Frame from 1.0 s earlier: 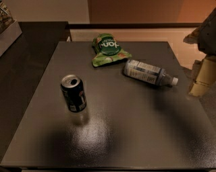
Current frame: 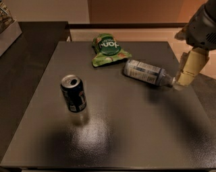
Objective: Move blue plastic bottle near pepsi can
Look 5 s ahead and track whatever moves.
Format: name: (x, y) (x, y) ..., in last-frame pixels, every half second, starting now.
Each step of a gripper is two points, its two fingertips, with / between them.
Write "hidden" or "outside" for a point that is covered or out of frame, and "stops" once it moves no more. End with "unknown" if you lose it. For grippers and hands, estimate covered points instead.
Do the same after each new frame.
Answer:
clear plastic bottle with blue label: (150, 73) (150, 73) (150, 73) (150, 73) (150, 73) (150, 74) (150, 76) (149, 76) (140, 75) (125, 78) (114, 82)
robot gripper with tan fingers: (179, 88)/(179, 69) (167, 83)/(168, 65) (155, 78)/(157, 61) (150, 84)/(152, 66) (147, 89)/(150, 69) (146, 90)/(150, 71) (147, 88)/(151, 74) (146, 86)/(150, 73) (139, 84)/(142, 72) (125, 88)/(127, 75) (114, 92)/(116, 79)

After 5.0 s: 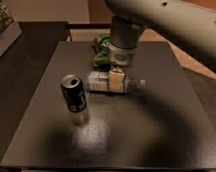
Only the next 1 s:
clear plastic bottle with blue label: (114, 82) (110, 85) (108, 86)
robot gripper with tan fingers: (114, 92)/(116, 79) (109, 95)/(111, 82) (107, 96)/(109, 83)

